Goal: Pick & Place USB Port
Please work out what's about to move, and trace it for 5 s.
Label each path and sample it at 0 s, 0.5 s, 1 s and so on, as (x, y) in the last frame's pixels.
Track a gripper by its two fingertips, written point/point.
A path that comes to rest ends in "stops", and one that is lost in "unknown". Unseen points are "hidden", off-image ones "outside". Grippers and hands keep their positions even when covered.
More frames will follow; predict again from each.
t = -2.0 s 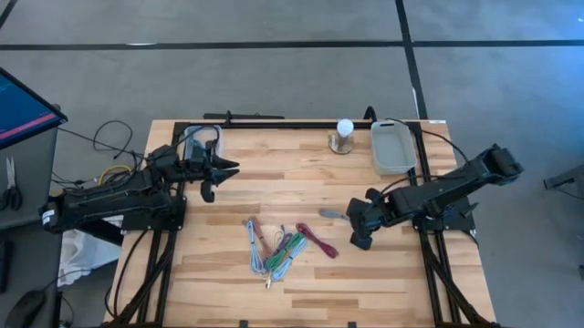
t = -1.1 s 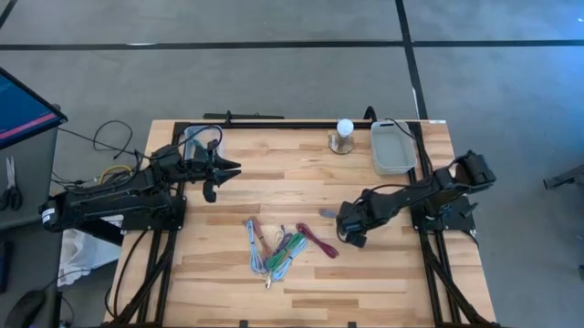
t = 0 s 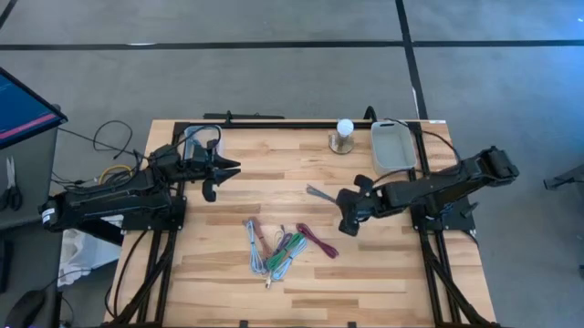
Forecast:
grey coiled cable: (324, 197) (303, 190) (283, 184) (261, 179) (247, 178) (246, 178) (246, 178) (246, 178) (246, 173) (237, 159) (221, 155)
robot's left gripper: (241, 165)/(241, 170) (246, 165)/(246, 170) (248, 163)/(248, 172) (250, 170)/(248, 180) (250, 173)/(248, 183) (250, 174)/(248, 182) (249, 176)/(249, 179) (249, 177)/(249, 179) (249, 171)/(248, 172) (238, 158)/(238, 159) (215, 148)/(215, 149)
robot's right gripper: (340, 204)/(341, 203) (311, 193)/(311, 192) (297, 184)/(297, 184) (272, 186)/(272, 186) (260, 186)/(260, 185) (260, 181)/(260, 181) (259, 181)/(259, 181) (259, 182)/(259, 180) (266, 183)/(267, 178) (292, 177)/(293, 172) (315, 177)/(316, 173)

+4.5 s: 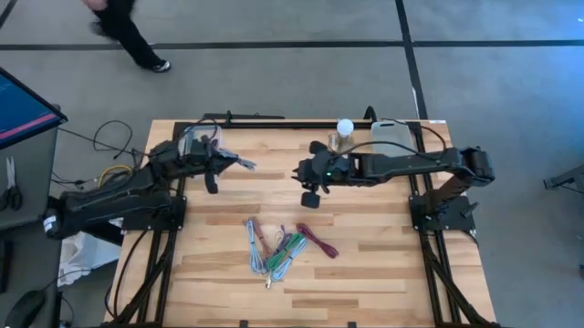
grey coiled cable: (237, 159) (221, 155) (205, 151) (192, 148) hidden (194, 157) stops
robot's left gripper: (238, 158)/(238, 159) (215, 148)/(215, 149) (202, 142)/(203, 143) (204, 148)/(205, 149) (200, 145)/(206, 147) (202, 129)/(213, 133) (205, 125)/(215, 130) (235, 150)/(237, 159) (240, 164)/(240, 174) (243, 171)/(242, 181) (248, 174)/(247, 183)
robot's right gripper: (292, 177)/(293, 172) (315, 177)/(316, 173) (333, 182)/(334, 178) (336, 184)/(338, 181) (336, 184)/(338, 180) (336, 184)/(338, 180) (336, 184)/(338, 180) (336, 184)/(337, 181) (336, 204)/(337, 200) (337, 228)/(339, 217) (328, 242)/(329, 231)

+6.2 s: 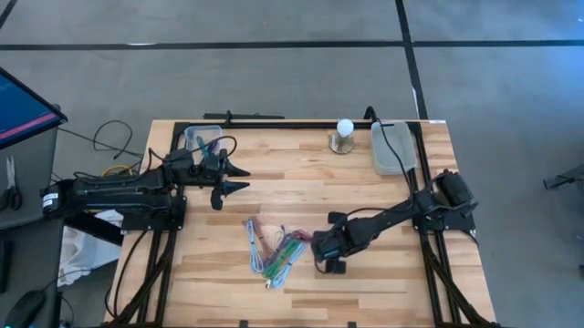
maroon coiled cable: (314, 241) (302, 212) (291, 188) (281, 183) (271, 178) (259, 177) (254, 176) (254, 174) (254, 171) (238, 163) (212, 150)
robot's left gripper: (251, 176)/(250, 184) (251, 173)/(250, 182) (250, 171)/(250, 181) (250, 171)/(250, 180) (250, 171)/(250, 180) (250, 170)/(249, 180) (250, 170)/(249, 180) (250, 173)/(250, 177) (250, 172)/(250, 173) (239, 165)/(239, 165) (205, 148)/(205, 148)
robot's right gripper: (328, 245)/(328, 244) (330, 216)/(330, 216) (300, 189)/(300, 189) (284, 186)/(284, 186) (280, 181)/(280, 181) (266, 185)/(266, 185) (265, 179)/(265, 179) (265, 179)/(265, 179) (265, 180)/(265, 177) (287, 168)/(289, 163) (322, 176)/(323, 172)

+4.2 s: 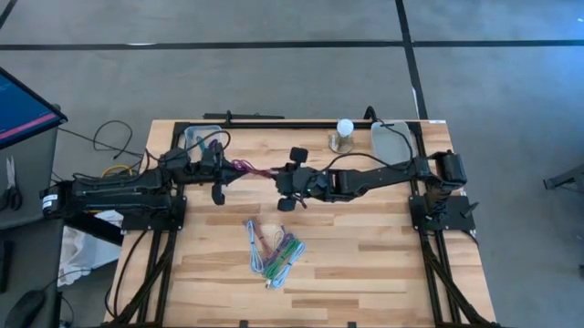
maroon coiled cable: (254, 170) (228, 158) (201, 146) (196, 145) (199, 148) (199, 149) (206, 153) (212, 158) stops
robot's left gripper: (249, 171)/(249, 171) (224, 157)/(224, 157) (197, 142)/(198, 142) (199, 143)/(200, 143) (195, 142)/(197, 142) (192, 138)/(201, 139) (203, 119)/(214, 123) (237, 147)/(240, 156) (251, 189)/(249, 198) (257, 220)/(253, 229) (260, 216)/(257, 225)
robot's right gripper: (271, 173)/(273, 168) (301, 170)/(302, 166) (332, 179)/(334, 176) (340, 183)/(342, 180) (340, 184)/(342, 180) (340, 184)/(342, 180) (340, 184)/(342, 180) (340, 184)/(342, 181) (340, 183)/(342, 180) (341, 177)/(343, 174) (346, 176)/(348, 172)

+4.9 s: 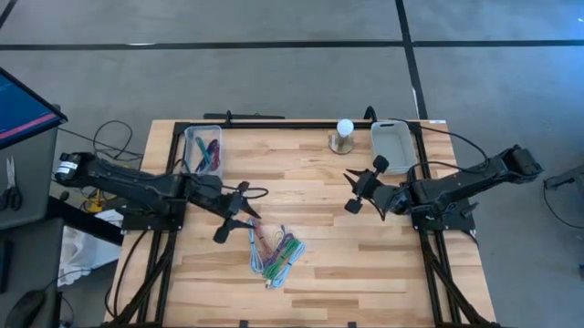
robot's left gripper: (260, 219)/(257, 228) (263, 215)/(260, 222) (263, 214)/(261, 222) (263, 214)/(261, 222) (265, 228)/(263, 234) (263, 227)/(260, 233) (259, 215)/(257, 221) (263, 222)/(260, 228) (266, 231)/(260, 240) (264, 237)/(259, 245) (266, 236)/(265, 237)
robot's right gripper: (344, 173)/(346, 170) (354, 186)/(355, 183) (367, 197)/(368, 196) (370, 211)/(370, 211) (371, 207)/(371, 207) (370, 206)/(370, 206) (369, 196)/(369, 196) stops

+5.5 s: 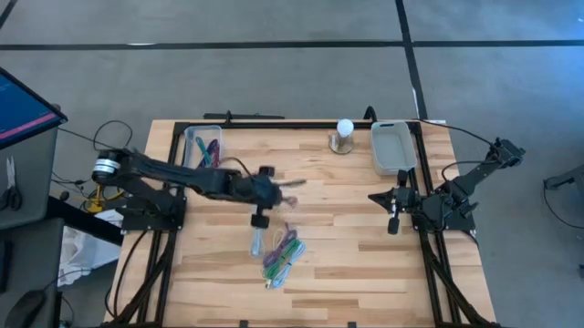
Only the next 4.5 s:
pinkish-brown coiled cable: (283, 199) (294, 189) (305, 183) (305, 184) (305, 184) (305, 185) (305, 185) (305, 179) (306, 175) (313, 167)
robot's left gripper: (282, 200)/(282, 200) (298, 187)/(298, 188) (308, 184)/(308, 184) (309, 183)/(308, 184) (309, 185)/(308, 185) (309, 185)/(308, 185) (309, 184)/(308, 185) (308, 178)/(307, 180) (304, 176)/(304, 178) (303, 177)/(302, 182)
robot's right gripper: (369, 196)/(369, 196) (368, 188)/(368, 188) (360, 184)/(363, 178) (338, 190)/(340, 183) (311, 194)/(312, 186) (304, 190)/(306, 182) (300, 185)/(300, 184) (302, 180)/(302, 180) (313, 171)/(313, 171) (314, 167)/(314, 167)

